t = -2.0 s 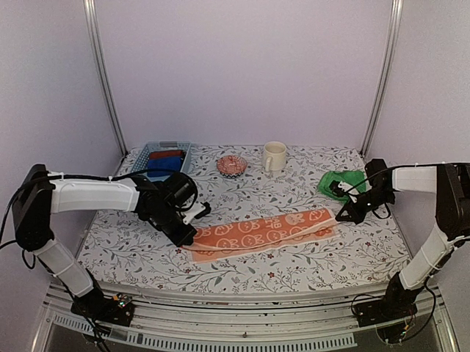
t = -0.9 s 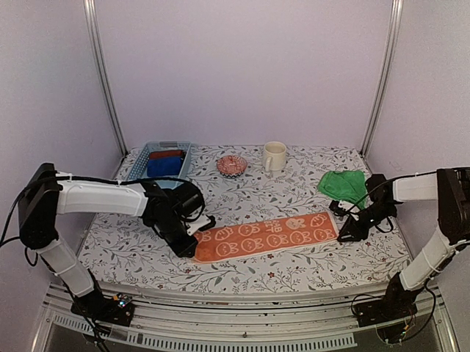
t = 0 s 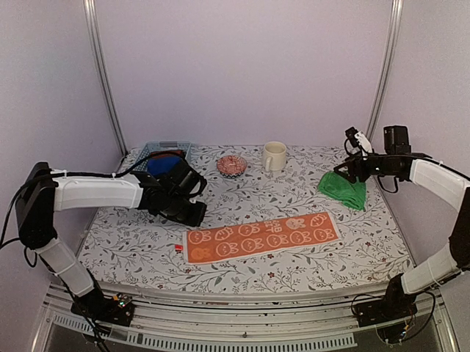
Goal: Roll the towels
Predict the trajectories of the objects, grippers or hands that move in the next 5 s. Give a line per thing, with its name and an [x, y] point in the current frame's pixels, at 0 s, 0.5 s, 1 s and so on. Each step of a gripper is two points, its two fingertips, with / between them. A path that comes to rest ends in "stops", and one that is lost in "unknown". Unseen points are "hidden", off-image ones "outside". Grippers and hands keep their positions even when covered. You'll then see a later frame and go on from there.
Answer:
orange bunny towel: [262, 237] [262, 237] [262, 237] [263, 234] [263, 234] [266, 235] [273, 237] stops
robot's left gripper: [201, 220]/[201, 220] [200, 230]/[200, 230] [192, 232]/[192, 232] [193, 228]/[193, 227] [198, 242]/[198, 242] [196, 254]/[196, 254] [206, 263]/[206, 263] [210, 246]/[210, 246] [208, 242]/[208, 242] [207, 242]/[207, 242] [205, 245]/[205, 245]
robot's right gripper: [335, 170]/[346, 161] [322, 207]/[324, 206] [324, 216]/[326, 216] [324, 212]/[327, 212] [334, 229]/[337, 228] [336, 234]/[339, 232] [346, 227]/[350, 225] [344, 213]/[348, 212] [339, 216]/[344, 214] stops

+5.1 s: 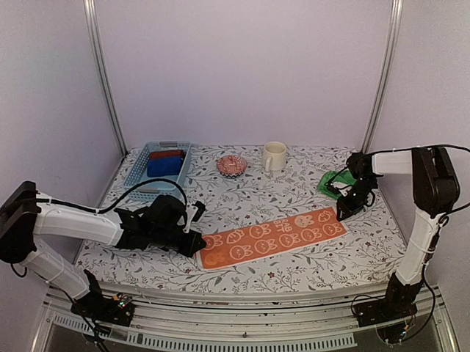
orange bunny towel: [273, 237] [274, 237] [279, 235] [283, 233] [278, 234] [268, 237] [264, 239] [259, 240] [256, 241] [252, 241] [249, 241]
robot's left gripper: [205, 245]/[205, 245] [202, 247]/[202, 248] [202, 247]/[202, 247] [201, 244]/[201, 244] [202, 244]/[202, 244] [205, 244]/[205, 244] [210, 253]/[210, 253] [214, 256]/[214, 256] [214, 256]/[214, 256] [212, 256]/[212, 256] [203, 250]/[203, 250]
robot's right gripper: [338, 219]/[343, 216] [339, 220]/[345, 216] [349, 215]/[351, 214] [345, 204]/[346, 204] [325, 208]/[325, 208] [289, 218]/[290, 219] [259, 227]/[260, 227] [240, 230]/[240, 230] [228, 233]/[229, 233] [224, 235]/[225, 236] [230, 225]/[235, 228]

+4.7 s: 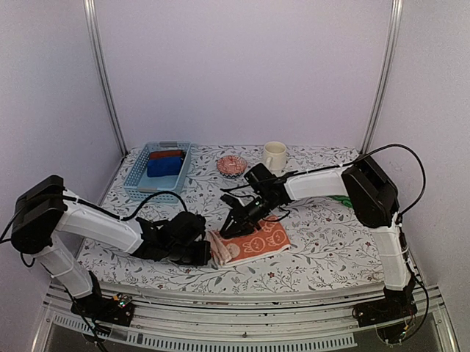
orange bunny towel: [250, 241] [248, 241] [248, 241] [248, 241] [250, 241] [253, 240] [254, 240] [257, 242] [259, 243] [261, 240] [261, 233]
robot's left gripper: [210, 256]/[210, 256] [203, 237]/[203, 237] [186, 232]/[204, 229] [200, 244]/[214, 239] [205, 244]/[214, 241] [206, 242]/[215, 239] [207, 241]/[215, 239] [217, 224]/[223, 223] [237, 248]/[240, 248] [235, 250]/[237, 250] [237, 221]/[239, 221]
robot's right gripper: [221, 235]/[225, 237] [253, 184]/[257, 186] [283, 166]/[290, 162] [274, 214]/[277, 209] [273, 232]/[277, 230] [280, 233]/[284, 230] [287, 244]/[289, 242] [292, 252]/[293, 250] [287, 241]/[287, 240] [287, 236]/[289, 236] [274, 253]/[274, 252]

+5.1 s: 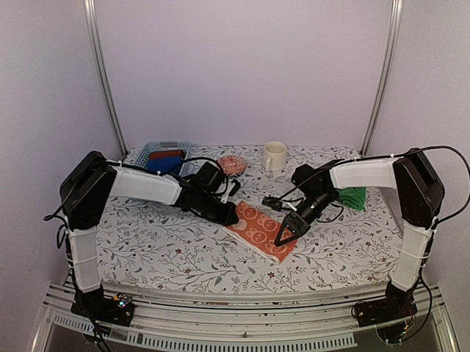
orange bunny towel: [261, 232] [263, 232] [266, 236] [269, 235] [270, 234] [266, 230] [264, 228] stops
robot's left gripper: [236, 221]/[238, 222] [267, 236]/[269, 237] [275, 258]/[276, 259] [249, 253]/[250, 255] [254, 254]/[255, 255] [252, 264]/[253, 266] [242, 244]/[247, 250] [233, 224]/[244, 238] [229, 234]/[239, 246] [226, 237]/[237, 249] [228, 247]/[237, 263]
robot's right gripper: [277, 244]/[277, 243] [291, 222]/[292, 221] [292, 239]/[294, 239] [283, 258]/[284, 257] [277, 222]/[279, 220] [268, 221]/[271, 220] [269, 216]/[272, 214] [289, 238]/[289, 232] [282, 258]/[280, 249] [281, 261]/[280, 253] [279, 263]/[277, 254]

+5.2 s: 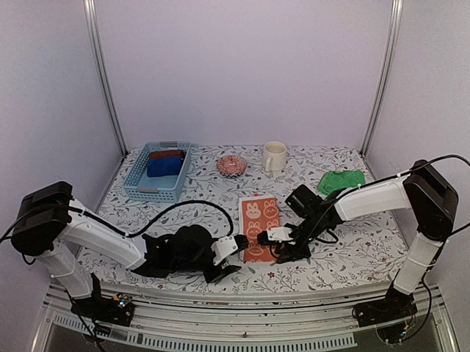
orange bunny towel: [260, 228] [260, 228] [259, 228] [260, 229] [262, 237] [263, 237] [264, 237] stops
robot's left gripper: [233, 251]/[240, 268] [248, 250]/[253, 265] [249, 254]/[252, 263] [250, 258]/[250, 258] [255, 265]/[255, 266] [255, 266]/[255, 266] [247, 261]/[248, 264] [260, 253]/[262, 264] [269, 259]/[270, 268] [267, 262]/[267, 271] [269, 267]/[269, 268]
robot's right gripper: [278, 263]/[277, 254] [277, 262]/[276, 254] [276, 262]/[275, 254] [277, 260]/[277, 256] [284, 266]/[284, 265] [285, 265]/[285, 264] [284, 264]/[284, 264] [285, 263]/[285, 263] [284, 263]/[285, 263] [285, 263]/[285, 264] [291, 253]/[291, 252]

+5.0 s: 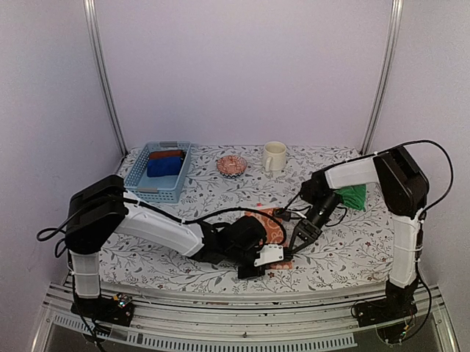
orange bunny towel: [267, 238] [267, 245] [264, 243] [264, 243] [264, 243] [262, 247] [259, 254] [259, 252] [260, 252] [261, 253] [263, 256]
robot's left gripper: [269, 267]/[269, 268] [268, 273]/[268, 273] [265, 271]/[265, 271] [265, 271]/[266, 271] [265, 271]/[266, 271] [258, 269]/[260, 271] [220, 254]/[225, 260] [242, 264]/[245, 276] [256, 272]/[256, 281] [258, 279]/[258, 280] [260, 283]/[260, 284]
robot's right gripper: [291, 253]/[291, 252] [307, 247]/[307, 244] [286, 272]/[284, 263] [276, 277]/[275, 268] [273, 278]/[272, 268] [268, 274]/[268, 271] [267, 280]/[267, 278] [267, 277]/[267, 277] [267, 277]/[267, 277] [268, 268]/[268, 268] [269, 256]/[270, 255]

